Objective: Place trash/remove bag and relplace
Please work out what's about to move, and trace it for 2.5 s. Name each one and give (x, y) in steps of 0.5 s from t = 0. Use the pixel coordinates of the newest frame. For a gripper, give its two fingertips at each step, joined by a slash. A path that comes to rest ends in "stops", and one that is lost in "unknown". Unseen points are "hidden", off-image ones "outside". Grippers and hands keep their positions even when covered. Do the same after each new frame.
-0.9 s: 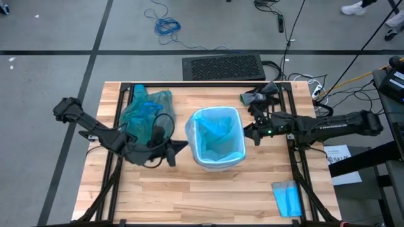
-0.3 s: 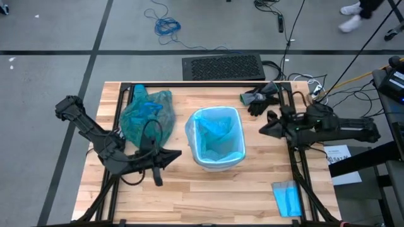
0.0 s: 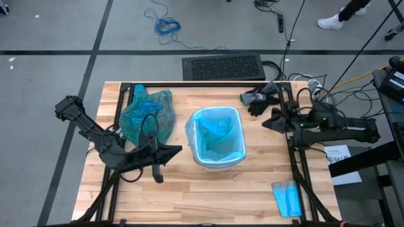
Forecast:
robot's left gripper: (183, 149)/(183, 149) (174, 147)/(174, 147) (157, 143)/(157, 143) (155, 146)/(155, 146) stops
robot's right gripper: (260, 125)/(260, 125) (259, 129)/(259, 129) (253, 136)/(253, 136) (251, 138)/(251, 138) (251, 136)/(251, 136) (249, 141)/(249, 141)

